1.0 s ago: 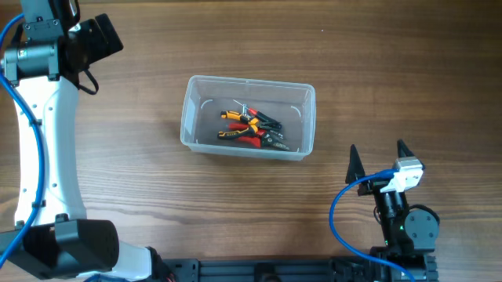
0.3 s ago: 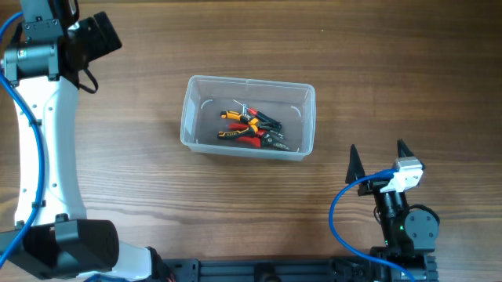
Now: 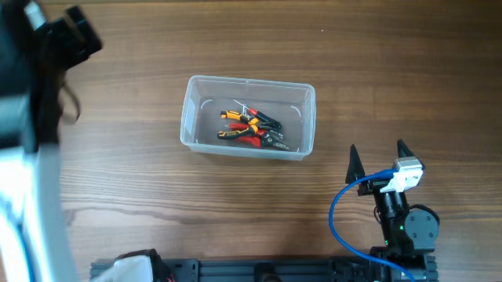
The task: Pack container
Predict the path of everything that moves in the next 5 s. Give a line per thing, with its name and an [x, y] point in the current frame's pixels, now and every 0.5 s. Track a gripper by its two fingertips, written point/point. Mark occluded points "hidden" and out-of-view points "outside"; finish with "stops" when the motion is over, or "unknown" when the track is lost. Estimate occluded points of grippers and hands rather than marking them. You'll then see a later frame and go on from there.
robot's left gripper: [20, 40]/[75, 17] [4, 152]/[66, 124] [89, 159]/[125, 138] [105, 163]/[141, 147] [123, 162]/[158, 150] [120, 159]/[161, 153] stops

